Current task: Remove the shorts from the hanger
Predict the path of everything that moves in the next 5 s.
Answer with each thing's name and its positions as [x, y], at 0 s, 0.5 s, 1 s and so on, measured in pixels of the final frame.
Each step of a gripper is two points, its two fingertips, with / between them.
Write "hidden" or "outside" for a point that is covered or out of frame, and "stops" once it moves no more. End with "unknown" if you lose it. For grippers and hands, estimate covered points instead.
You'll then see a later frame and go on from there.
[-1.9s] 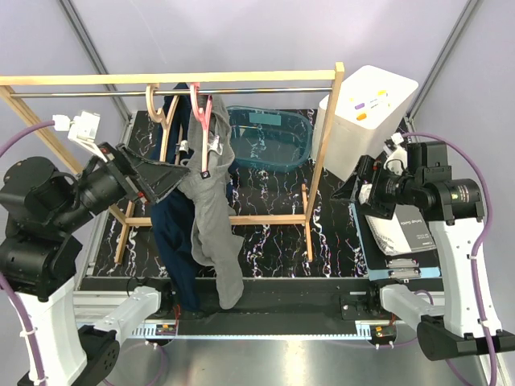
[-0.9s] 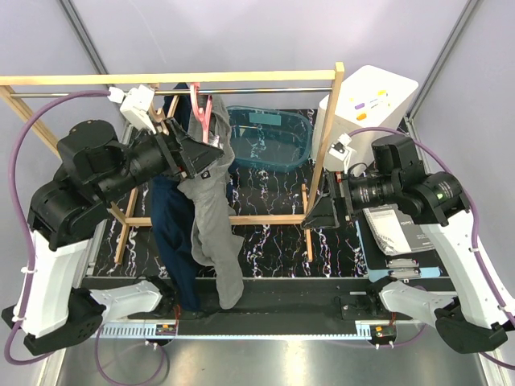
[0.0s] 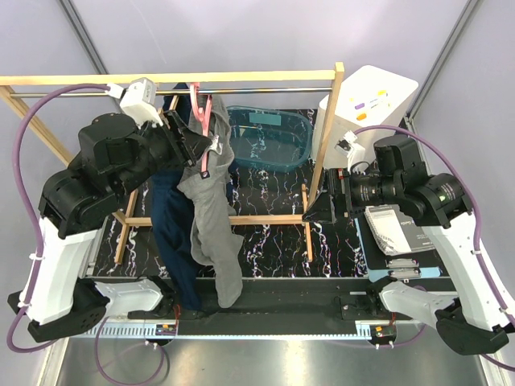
grey shorts: [212, 205] [210, 202] [209, 193] [213, 181] [219, 170] [222, 169] [230, 185] [241, 207] [247, 205] [255, 204] [257, 205]
navy shorts: [183, 197] [183, 197] [178, 197] [175, 196] [174, 196] [173, 196] [176, 193] stops
pink hanger: [204, 133] [202, 133] [208, 131] [210, 129] [211, 129] [208, 135] [216, 154] [233, 177] [249, 168] [265, 164] [274, 163]
robot's left gripper: [196, 141]/[208, 140] [201, 148]/[212, 147] [206, 145]/[208, 145] [200, 140]/[201, 140] [202, 133]/[203, 133] [194, 136]/[195, 136] [201, 170]/[202, 171] [227, 186]/[227, 186] [244, 172]/[244, 172] [263, 166]/[263, 166] [271, 166]/[272, 166]
robot's right gripper: [304, 217]/[322, 212] [306, 216]/[325, 213] [307, 217]/[327, 214] [306, 216]/[327, 212] [304, 214]/[326, 210] [305, 214]/[327, 211] [321, 197]/[348, 204] [332, 188]/[356, 201] [351, 158]/[373, 179] [316, 132]/[336, 145] [308, 139]/[327, 149]

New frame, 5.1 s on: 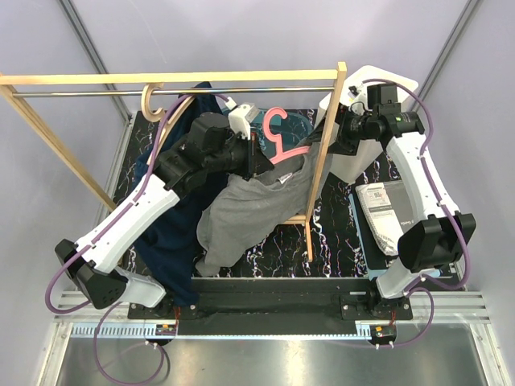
grey shorts: [257, 205] [257, 205] [255, 208] [253, 211] [259, 209] [269, 220] [281, 200] [294, 143] [298, 94] [293, 77] [265, 107]
pink hanger: [275, 162] [277, 164] [269, 166] [261, 172] [266, 155] [272, 140] [252, 148] [238, 165] [230, 178] [226, 185] [226, 185]
robot's left gripper: [271, 166]/[272, 166] [272, 167]/[273, 167] [266, 170]/[267, 170] [255, 177]/[256, 177] [250, 170]/[250, 170] [256, 151]/[257, 151] [240, 161]/[240, 161] [226, 173]/[226, 173] [221, 183]/[222, 183] [218, 191]/[218, 191] [218, 190]/[219, 190]
robot's right gripper: [308, 140]/[327, 150] [313, 148]/[324, 153] [324, 150]/[324, 150] [326, 152]/[326, 152] [333, 156]/[333, 156] [313, 150]/[313, 150] [325, 118]/[325, 118] [317, 49]/[317, 49] outside outside [263, 41]/[263, 41]

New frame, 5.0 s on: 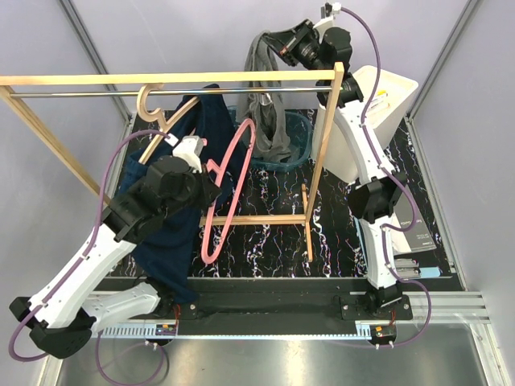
grey shorts: [266, 105] [265, 127] [271, 136] stops
pink hanger: [225, 186] [231, 175] [233, 175] [239, 180] [244, 172] [247, 155] [250, 148] [247, 136] [244, 143] [231, 152] [236, 159]
robot's left gripper: [218, 191]/[219, 191] [220, 181]/[221, 182] [223, 182]/[223, 182] [228, 185]/[229, 185] [227, 184]/[227, 184] [230, 166]/[230, 166] [232, 157]/[233, 157] [232, 146]/[232, 146] [229, 136]/[230, 136] [224, 141]/[234, 139] [214, 157]/[226, 159]
robot's right gripper: [263, 38]/[263, 38] [267, 79]/[267, 79] [277, 116]/[286, 118] [281, 118]/[304, 128] [308, 131]/[333, 145] [326, 156]/[351, 173] [329, 169]/[353, 186] [328, 169]/[352, 186] stops

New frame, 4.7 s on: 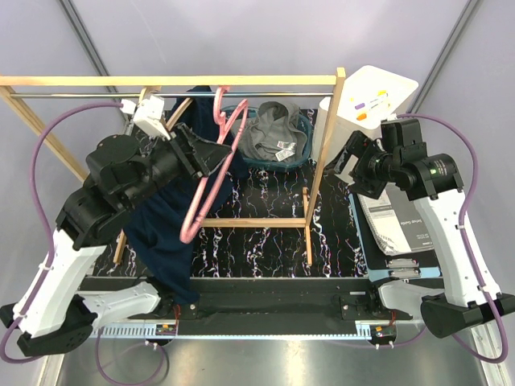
navy shorts: [178, 191] [178, 191] [179, 191] [180, 191] [180, 191] [178, 191] [178, 191] [179, 190] [186, 189] [197, 185] [212, 183]
pink hanger: [216, 165] [248, 155] [280, 145] [305, 141] [288, 158] [293, 161] [291, 161] [297, 160] [299, 152] [295, 156] [302, 159]
beige hanger: [165, 139] [165, 139] [165, 139] [166, 139] [166, 139] [165, 139] [165, 139] [165, 139] [169, 139] [184, 140] [193, 138]
robot's left gripper: [215, 149]/[229, 147] [226, 163]/[238, 165] [261, 170]/[263, 170] [298, 169]/[300, 169] [283, 168]/[302, 177] [198, 155]/[217, 167] [132, 151]/[158, 154] [141, 145]/[166, 145] [166, 154]/[168, 154] [185, 155]/[185, 155] [195, 153]/[195, 153]

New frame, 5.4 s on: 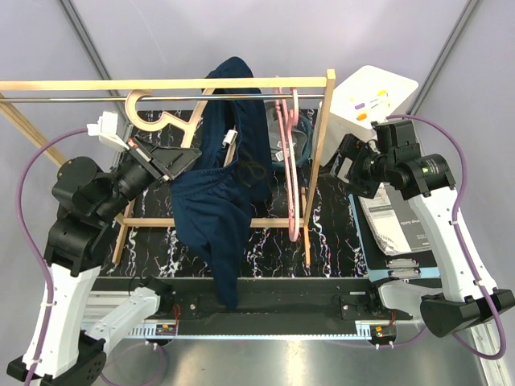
navy shorts: [221, 175] [221, 167] [219, 209] [228, 231] [238, 234] [248, 227] [252, 226] [251, 230] [248, 233] [249, 226] [254, 221]
beige hanger: [197, 134] [190, 132] [193, 170] [220, 186] [246, 179] [265, 173] [273, 168] [265, 177] [255, 184] [256, 172] [245, 144]
robot's left gripper: [199, 150]/[199, 150] [194, 149]/[194, 149] [193, 183]/[193, 183] [219, 199]/[219, 199] [243, 189]/[243, 189] [262, 181]/[262, 181] [274, 173]/[274, 173] [262, 189]/[262, 189] [251, 196]/[251, 196] [248, 182]/[248, 182] [242, 150]/[242, 150]
robot's right gripper: [320, 174]/[344, 188] [320, 174]/[344, 188] [319, 178]/[343, 193] [314, 174]/[335, 191] [302, 156]/[320, 171] [295, 149]/[311, 160] [302, 157]/[311, 161] [320, 158]/[320, 158] [322, 161]/[322, 161] stops

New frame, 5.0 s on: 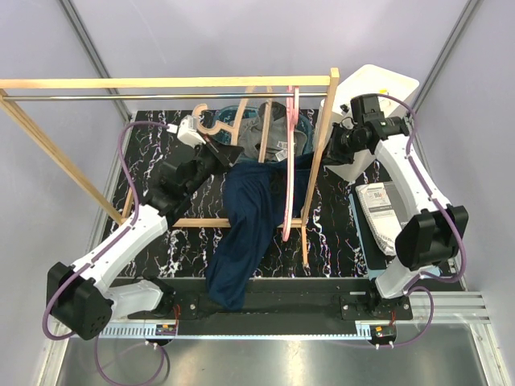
navy shorts: [254, 221] [253, 217] [271, 222] [291, 202] [318, 173] [348, 169] [341, 210] [339, 216] [338, 221] [337, 221] [332, 219]
beige hanger: [245, 143] [220, 136] [190, 127] [188, 161] [198, 181] [208, 190] [209, 190] [211, 195] [212, 200] [210, 207] [208, 211]
robot's left gripper: [240, 148]/[240, 148] [217, 135]/[217, 135] [183, 124]/[183, 124] [188, 171]/[188, 171] [196, 186]/[197, 186] [205, 189]/[206, 189] [206, 191]/[206, 191] [206, 197]/[207, 197] [209, 199]/[209, 199] [206, 207]/[206, 207] [203, 212]/[203, 212]
robot's right gripper: [319, 163]/[319, 163] [327, 165]/[327, 165] [333, 160]/[333, 160] [350, 106]/[350, 106] [370, 84]/[370, 84] [412, 87]/[412, 87] [336, 156]/[336, 156] [328, 194]/[351, 209] [333, 222]/[355, 241] [335, 211]/[358, 227] [321, 215]/[335, 221]

